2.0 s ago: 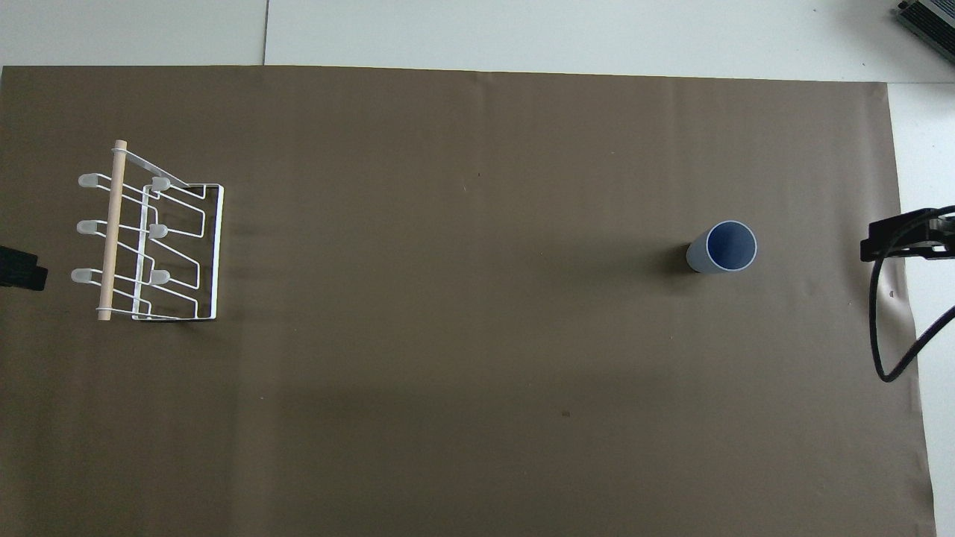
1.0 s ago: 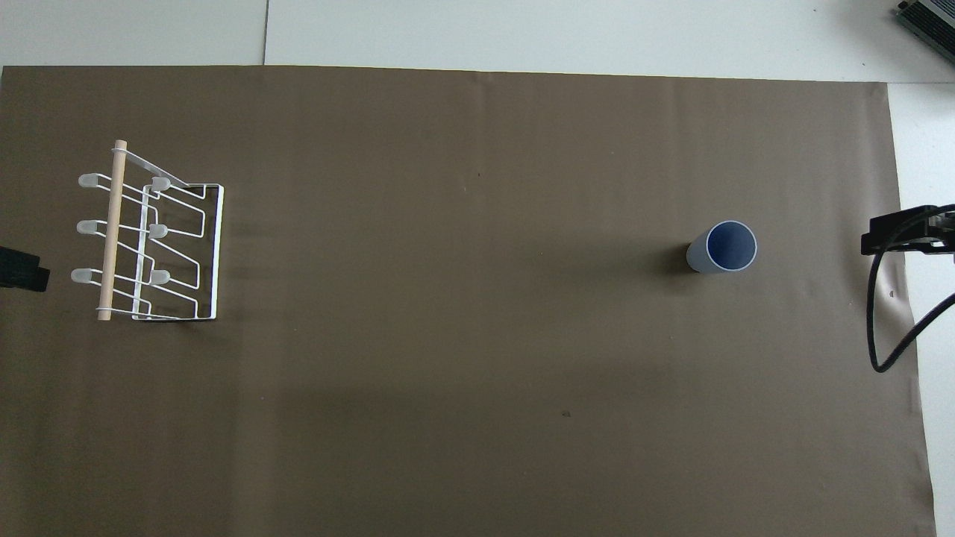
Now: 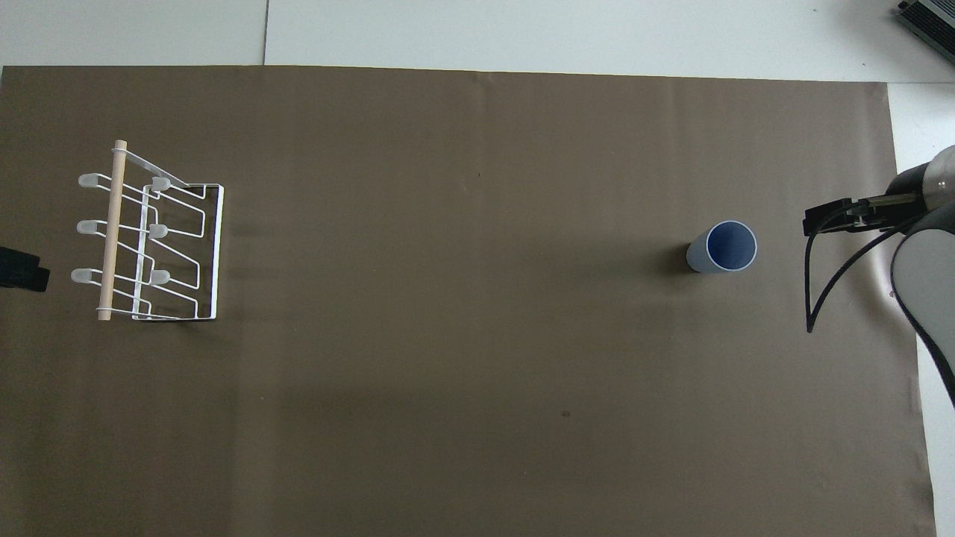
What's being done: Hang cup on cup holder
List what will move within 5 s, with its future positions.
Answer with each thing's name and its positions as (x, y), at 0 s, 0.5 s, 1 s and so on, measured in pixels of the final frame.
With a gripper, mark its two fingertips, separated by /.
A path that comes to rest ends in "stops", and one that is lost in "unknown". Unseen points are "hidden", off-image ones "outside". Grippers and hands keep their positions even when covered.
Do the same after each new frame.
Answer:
blue plastic cup: (722, 248) (722, 248) (722, 248) (718, 245) (713, 234) (682, 206) (650, 186) (618, 182) (580, 190) (553, 197) (532, 205)
robot's left gripper: (36, 279)/outside (35, 279)/outside (35, 279)/outside (35, 279)/outside (35, 279)/outside (36, 279)/outside (64, 276)/outside (135, 254)/(62, 297) (257, 208)/(215, 288) (331, 171)/(327, 267) (382, 167)/(401, 259)
robot's right gripper: (819, 213)/(760, 220) (782, 229)/(730, 240) (763, 241)/(729, 248) (737, 241)/(735, 241) (729, 225)/(726, 225) (706, 203)/(704, 203) (673, 185)/(672, 185) (645, 186)/(645, 185) (601, 201)/(601, 200) (567, 211)/(568, 210) (545, 222)/(545, 220)

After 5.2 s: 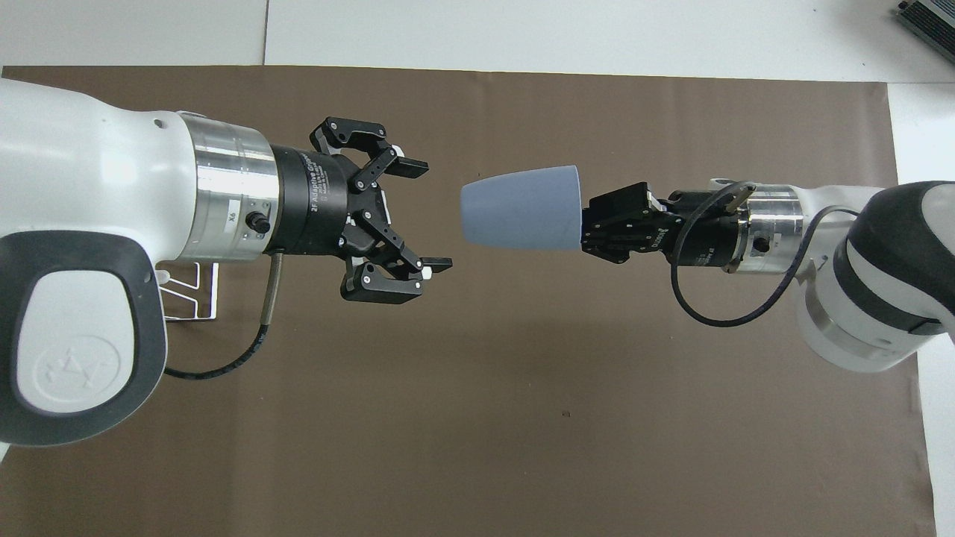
blue plastic cup: (524, 209) (521, 209) (520, 210) (521, 210) (512, 207) (486, 202) (440, 209) (333, 205) (244, 198) hidden hidden
robot's left gripper: (426, 171)/(447, 256) (471, 174)/(493, 252) (492, 179)/(513, 259) (495, 180)/(515, 247) (481, 173)/(499, 239) (456, 168)/(471, 233) (396, 179)/(392, 243) (299, 162)/(284, 222) (214, 152)/(189, 205) (159, 138)/(132, 188) (140, 138)/(112, 185)
robot's right gripper: (541, 224)/(542, 222) (539, 225)/(539, 223) (538, 225)/(539, 223) (540, 226)/(540, 224) (539, 231)/(541, 217) (546, 232)/(548, 214) (624, 236)/(611, 209) (693, 218)/(651, 209) (752, 212)/(692, 221) (850, 196)/(779, 200) outside/(876, 214)

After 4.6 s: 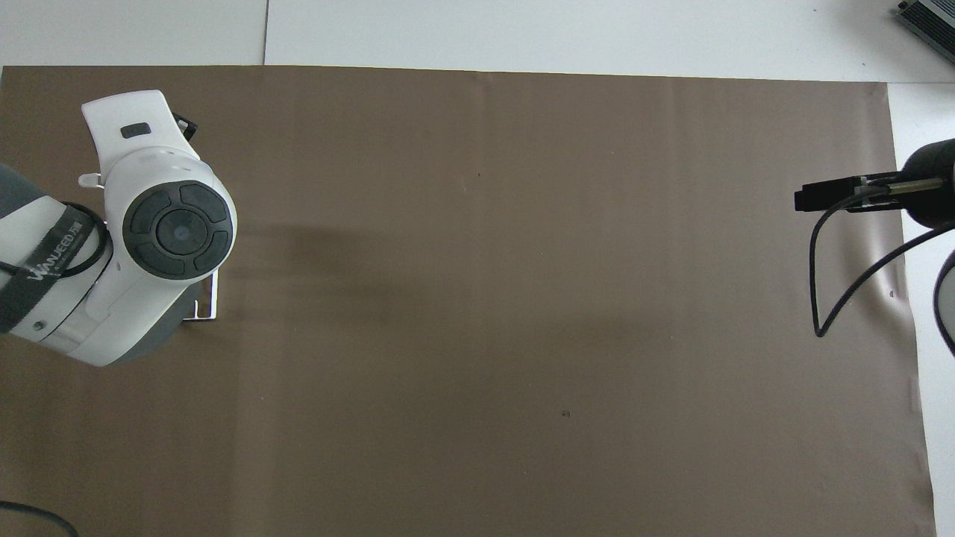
robot's left gripper: (157, 138)/(131, 187) (138, 139)/(110, 185) (152, 153)/(122, 196) (161, 162)/(130, 204) (156, 163)/(126, 204) (157, 163)/(127, 204) (158, 163)/(127, 204) (159, 161)/(126, 206) (161, 159)/(125, 204) (162, 141)/(119, 196) (153, 160)/(96, 216)
robot's right gripper: (868, 198)/(795, 201) outside/(888, 217) outside/(892, 242) outside/(877, 258) outside/(874, 262) outside/(871, 260) outside/(872, 259) outside/(870, 268) stops

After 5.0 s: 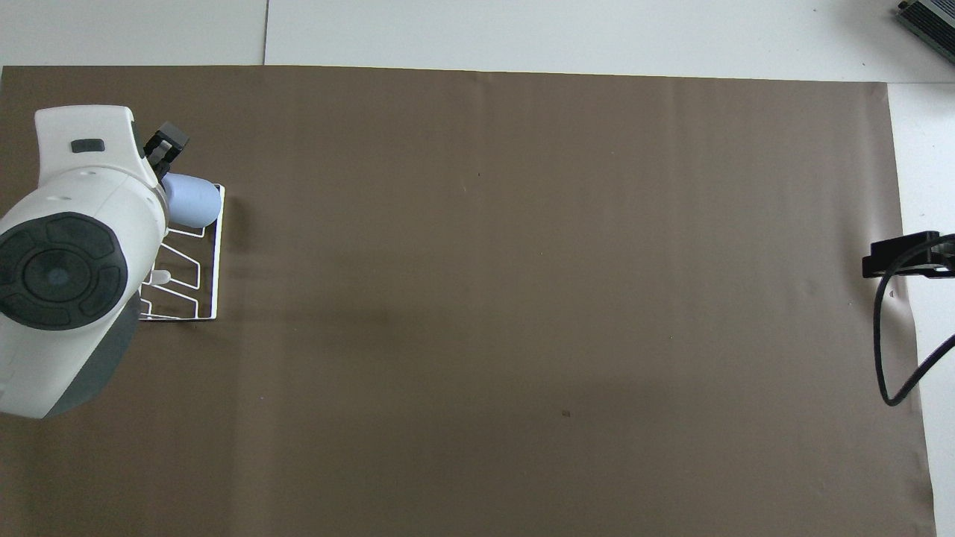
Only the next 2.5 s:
robot's left gripper: (153, 161)/(96, 216) (131, 205)/(46, 232) (61, 258)/outside (50, 291)/outside (64, 289)/outside (76, 269)/outside

